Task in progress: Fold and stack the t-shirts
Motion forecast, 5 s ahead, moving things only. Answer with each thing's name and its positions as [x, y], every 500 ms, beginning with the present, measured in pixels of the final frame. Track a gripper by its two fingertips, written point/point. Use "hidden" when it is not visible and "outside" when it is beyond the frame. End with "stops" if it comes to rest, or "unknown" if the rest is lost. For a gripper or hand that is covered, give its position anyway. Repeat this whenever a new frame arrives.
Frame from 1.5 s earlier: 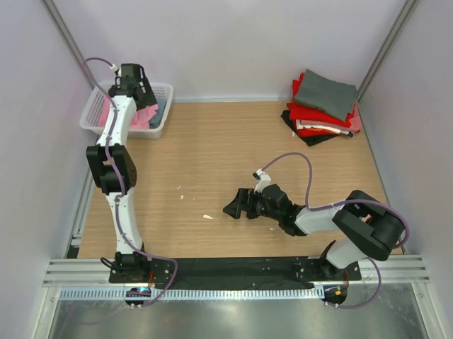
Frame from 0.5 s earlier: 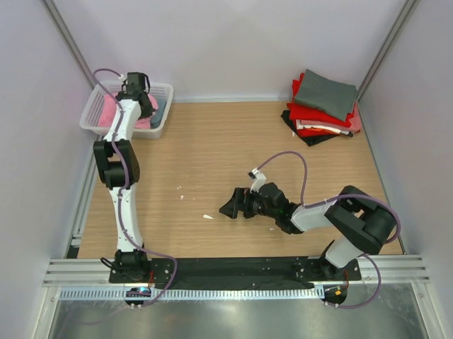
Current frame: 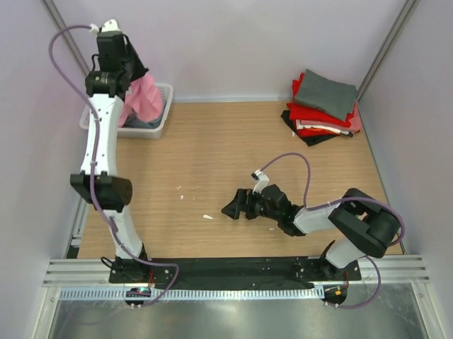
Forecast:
pink t-shirt: [141, 101] [176, 141] [211, 181] [212, 182] [212, 182] [215, 183] [225, 197] [224, 206] [224, 206] [232, 168] [234, 159]
robot's left gripper: [144, 67]/[144, 67] [154, 146]/[179, 141] [164, 199]/[184, 194] [206, 216]/[229, 220] [234, 214]/[250, 222] [245, 188]/[246, 188] [167, 187]/[168, 187] [162, 201]/[164, 201] [164, 201]/[165, 201] [147, 147]/[147, 147] [112, 126]/[112, 126]
robot's right gripper: [223, 209]/[238, 207] [251, 184]/[269, 182] [255, 197]/[277, 200] [270, 197]/[293, 205] [280, 199]/[303, 208] [282, 199]/[306, 207] [267, 200]/[290, 207] [251, 200]/[273, 205] [256, 207]/[256, 208] [289, 106]/[289, 106] [333, 101]/[334, 101]

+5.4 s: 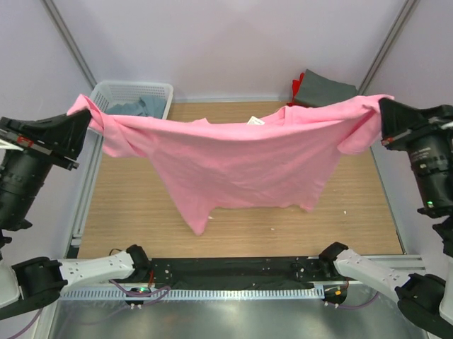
pink t-shirt: [236, 156] [228, 167] [254, 191] [256, 190] [257, 189] [257, 189] [265, 189] [309, 192] [297, 225] [259, 190] [218, 192]
robot's left gripper: [94, 107]/[94, 107] [182, 40]/[182, 40] [243, 120]/[261, 126] [243, 187]/[261, 200] [264, 238]/[279, 252] [271, 242]/[283, 253] [263, 243]/[263, 243] [226, 202]/[226, 203] [202, 173]/[203, 173] [138, 135]/[139, 136] [149, 120]/[149, 120]
robot's right gripper: [381, 96]/[381, 96] [326, 94]/[327, 94] [325, 173]/[326, 173] [322, 169]/[323, 170] [328, 168]/[328, 168] [327, 171]/[327, 171] [331, 170]/[331, 171] [402, 162]/[402, 162] outside [306, 84]/[313, 87] [297, 134]/[320, 142]

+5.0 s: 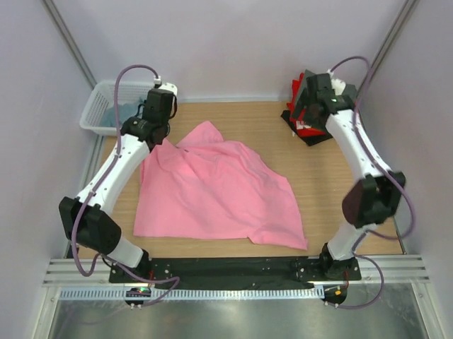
pink t-shirt: [214, 192] [217, 193] [217, 193] [218, 192] [222, 186] [226, 179] [227, 177] [227, 177] [227, 177] [227, 176] [226, 172]
robot's left gripper: [151, 123]/[151, 124] [144, 168]/[144, 168] [149, 173]/[149, 173] [150, 176]/[150, 176] [157, 139]/[157, 139] [167, 110]/[177, 111] [141, 129]/[163, 128] [175, 192]/[192, 194] [162, 195]/[180, 196] stops
robot's right gripper: [297, 120]/[321, 131] [221, 137]/[242, 137] [207, 133]/[227, 132] [216, 134]/[217, 134] [273, 124]/[273, 124] [269, 105]/[270, 105] [265, 107]/[287, 110] [266, 199]/[287, 201] [268, 237]/[286, 235] [272, 233]/[272, 233] [273, 192]/[291, 193]

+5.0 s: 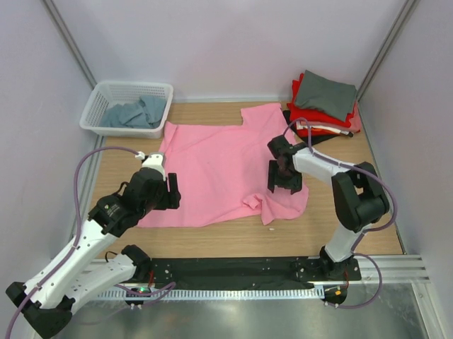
pink t-shirt: [226, 172] [226, 172] [226, 172] [226, 172] [226, 172] [227, 175] [227, 175] [227, 175] [229, 179] [232, 186] [232, 187]
robot's left gripper: [162, 195]/[180, 195] [162, 195]/[180, 195] [162, 194]/[179, 195] [162, 194]/[179, 195] [162, 194]/[179, 195] [162, 194]/[179, 195] [165, 196]/[182, 196] [164, 195]/[181, 196] [164, 195]/[181, 196] [164, 195]/[181, 196] [176, 196]/[192, 196]
robot's right gripper: [273, 191]/[291, 192] [261, 204]/[280, 204] [259, 224]/[274, 222] [264, 221]/[269, 221] [275, 221]/[276, 221] [292, 231]/[319, 234] [262, 223]/[280, 224] [253, 231]/[267, 230] [254, 243]/[255, 243] [242, 261]/[267, 254] [268, 190]/[291, 196]

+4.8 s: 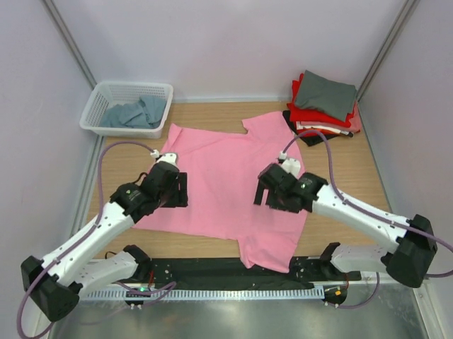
pink t-shirt: [232, 186] [231, 185] [232, 175] [232, 176] [233, 176] [242, 184] stops
robot's left gripper: [170, 197]/[187, 197] [185, 199]/[200, 200] [191, 191]/[205, 191] [182, 199]/[197, 199] [197, 187]/[211, 186] [196, 185]/[210, 183] [191, 151]/[204, 152] [178, 152]/[190, 154] [137, 155]/[150, 155] [166, 144]/[179, 144] [173, 144]/[186, 145]
robot's right gripper: [258, 201]/[283, 206] [271, 184]/[293, 189] [270, 165]/[291, 168] [265, 173]/[288, 175] [258, 184]/[280, 185] [278, 200]/[301, 203] [284, 193]/[310, 197] [282, 195]/[307, 199] stops

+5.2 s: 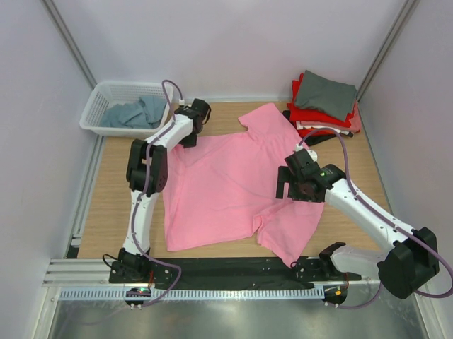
robot's left gripper: [172, 145]/[184, 146] [173, 147]/[180, 148] [162, 145]/[163, 145] [163, 141]/[175, 142] [173, 145]/[184, 147] [175, 145]/[182, 146] [174, 145]/[174, 145] [156, 144]/[166, 147] [154, 150]/[169, 152] [168, 213]/[183, 213] [175, 220]/[190, 218]
robot's right gripper: [280, 196]/[306, 199] [279, 196]/[305, 198] [278, 195]/[304, 198] [277, 195]/[302, 198] [277, 196]/[302, 198] [276, 196]/[301, 198] [275, 197]/[300, 199] [274, 198]/[299, 200] [279, 192]/[305, 196] [279, 251]/[302, 252] [286, 259]/[290, 259]

